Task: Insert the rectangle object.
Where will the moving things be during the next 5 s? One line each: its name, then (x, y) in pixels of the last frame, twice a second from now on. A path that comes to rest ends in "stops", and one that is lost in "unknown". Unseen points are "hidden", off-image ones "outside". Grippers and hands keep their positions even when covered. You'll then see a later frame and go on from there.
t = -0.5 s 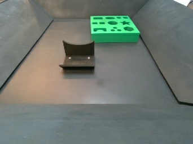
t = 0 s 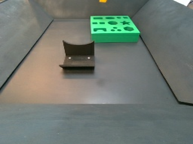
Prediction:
yellow rectangular peg: (103, 1) (103, 2) (103, 3) (101, 3) (98, 5) (99, 6) (98, 8) (97, 9) (99, 9) (100, 9) (98, 9)
green shape board: (114, 29) (114, 29) (114, 29) (114, 29) (114, 29) (114, 29) (114, 29) (114, 29) (114, 29) (114, 29) (110, 27)

